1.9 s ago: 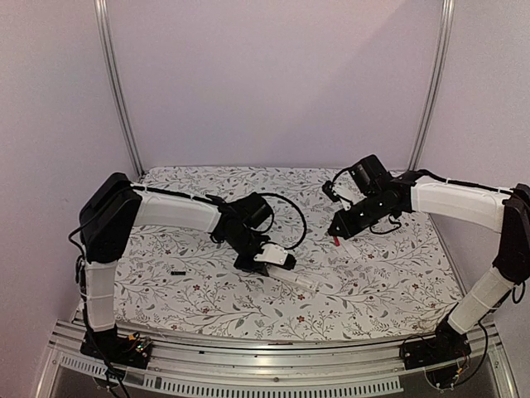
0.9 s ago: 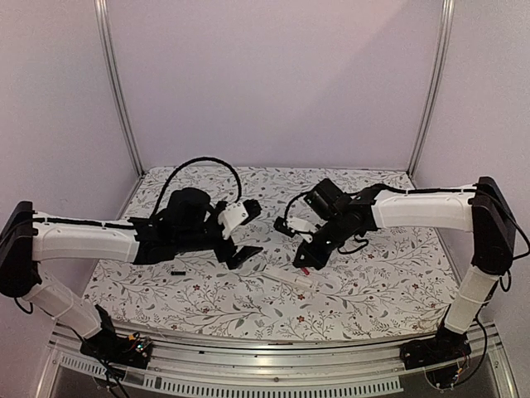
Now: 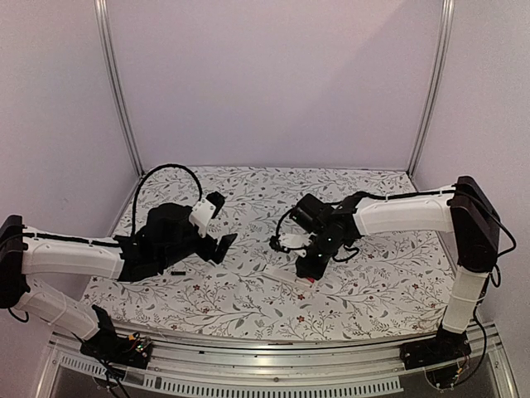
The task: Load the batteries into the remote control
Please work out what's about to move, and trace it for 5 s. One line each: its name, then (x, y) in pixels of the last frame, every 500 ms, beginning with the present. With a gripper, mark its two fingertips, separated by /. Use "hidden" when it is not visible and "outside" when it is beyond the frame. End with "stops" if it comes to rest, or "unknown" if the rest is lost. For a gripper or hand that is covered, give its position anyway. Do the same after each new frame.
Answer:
black battery: (178, 273) (178, 273) (178, 273) (178, 273) (178, 273) (178, 273) hidden hidden hidden hidden (185, 263)
robot's left gripper: (208, 214)/(236, 236) (206, 213)/(234, 234) (206, 213)/(233, 235) (147, 187)/(177, 188) (146, 189)/(182, 195) (168, 222)/(189, 244) (171, 259)/(177, 285) (176, 258)/(180, 280) (179, 266)/(181, 283) (180, 270)/(181, 279) (182, 272)/(182, 273)
robot's right gripper: (300, 275)/(301, 273) (299, 281)/(302, 274) (297, 277)/(301, 268) (290, 239)/(309, 218) (295, 228)/(313, 208) (299, 235)/(315, 212) (298, 233)/(313, 210) (297, 234)/(312, 211) stops

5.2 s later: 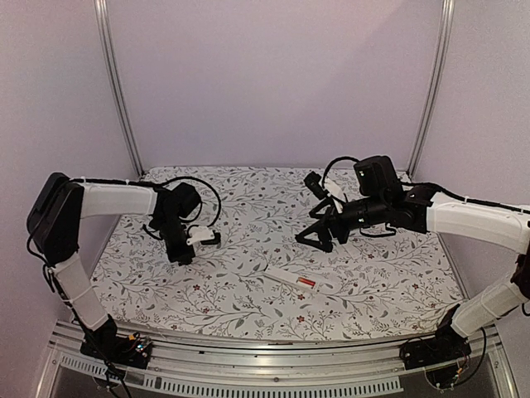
black battery: (185, 263) (229, 204) (275, 222) hidden hidden hidden hidden hidden hidden hidden hidden
robot's left gripper: (189, 262)/(189, 262) (226, 185)/(226, 185) (284, 227)/(284, 228) (285, 249)/(285, 250) (286, 265)/(286, 266) (296, 260)/(296, 261) (294, 277)/(293, 278) (300, 275)/(299, 276) (303, 279)/(303, 280) stops
robot's right gripper: (298, 238)/(311, 215) (302, 215)/(313, 189) (311, 218)/(310, 185) (322, 211)/(336, 200) (326, 228)/(345, 225) (332, 227)/(351, 222) (345, 242)/(366, 241) (347, 252)/(367, 255) (343, 252)/(365, 253) stops

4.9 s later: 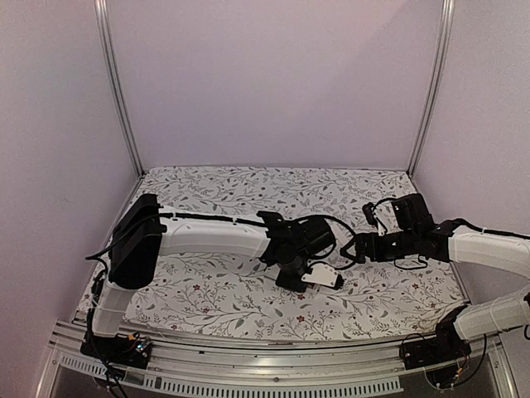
robot's left gripper: (303, 280)/(303, 281) (303, 281)/(301, 284) (304, 280)/(302, 285) (313, 260)/(312, 273) (282, 256)/(287, 262) (288, 264)/(294, 269) (292, 270)/(297, 274) (294, 275)/(300, 279) (295, 277)/(299, 279) (300, 278)/(303, 279) (304, 278)/(306, 279)
robot's right gripper: (342, 252)/(363, 252) (341, 251)/(363, 251) (341, 252)/(362, 251) (341, 252)/(360, 252) (341, 271)/(350, 274) (330, 280)/(335, 283) (326, 285)/(330, 287) (323, 287)/(327, 289) (321, 286)/(324, 287) stops

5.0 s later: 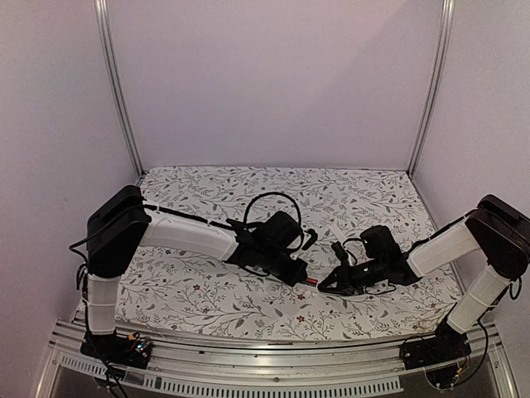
robot's left gripper: (304, 278)/(306, 279) (303, 278)/(306, 280) (297, 258)/(305, 263) (251, 244)/(274, 252) (248, 245)/(271, 253) (251, 242)/(274, 250) (250, 242)/(273, 250) (247, 243)/(271, 251) (237, 236)/(262, 246) (232, 234)/(257, 243) (226, 231)/(250, 240)
robot's right gripper: (319, 288)/(321, 289) (319, 280)/(323, 281) (319, 269)/(321, 269) (301, 277)/(301, 277) (301, 281)/(301, 281) (294, 260)/(294, 260) (302, 281)/(302, 281) (302, 269)/(305, 269) (327, 221)/(352, 214) (329, 217)/(337, 214) (328, 226)/(333, 224)

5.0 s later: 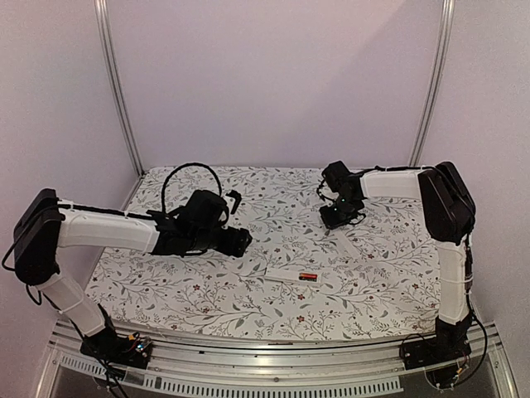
white battery cover: (344, 241) (344, 241) (344, 241) (343, 239) (342, 236) (340, 232) (333, 222) (324, 211) (316, 205) (309, 203) (303, 201)
robot's left gripper: (226, 231)/(250, 240) (226, 230)/(250, 239) (226, 231)/(250, 239) (226, 231)/(250, 239) (229, 232)/(252, 240) (255, 222)/(277, 229) (300, 212)/(321, 218) (311, 206)/(329, 209) (320, 205)/(320, 205) (304, 199)/(304, 199) (310, 206)/(310, 206)
robot's right gripper: (328, 226)/(333, 224) (331, 225)/(335, 223) (333, 225)/(335, 224) (333, 224)/(333, 224) (336, 222)/(336, 222) (333, 205)/(333, 205) (328, 193)/(328, 193) (318, 175)/(319, 175) (313, 175)/(313, 175) (319, 171)/(331, 148) (318, 191)/(316, 171)

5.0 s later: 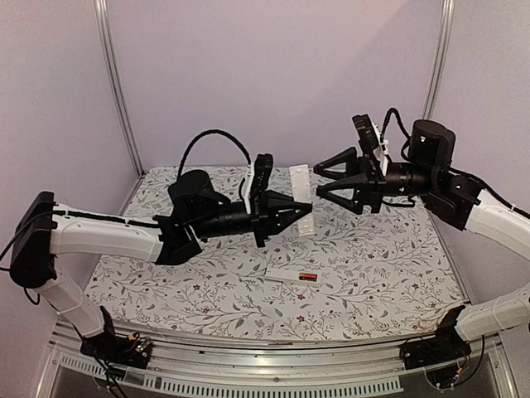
white battery cover: (302, 201) (306, 199) (311, 185) (316, 172) (317, 172) (318, 172) (313, 175) (325, 182) (327, 184) (326, 186) (315, 192)
robot's left gripper: (311, 207)/(311, 207) (315, 217)/(315, 217) (285, 182)/(309, 205) (289, 182)/(322, 203) (305, 184)/(322, 194) (310, 188)/(319, 193) (305, 192)/(313, 198) (316, 204)/(320, 216) (319, 208)/(322, 221) (320, 205)/(324, 226) (291, 183)/(312, 212)
robot's right gripper: (317, 192)/(314, 171) (300, 192)/(300, 191) (305, 167)/(305, 167) (320, 151)/(320, 151) (321, 153)/(321, 153) (322, 153)/(322, 153) (307, 157)/(326, 154) (342, 210)/(332, 157) (324, 200)/(316, 173) (321, 198)/(316, 184) (306, 175)/(311, 168)

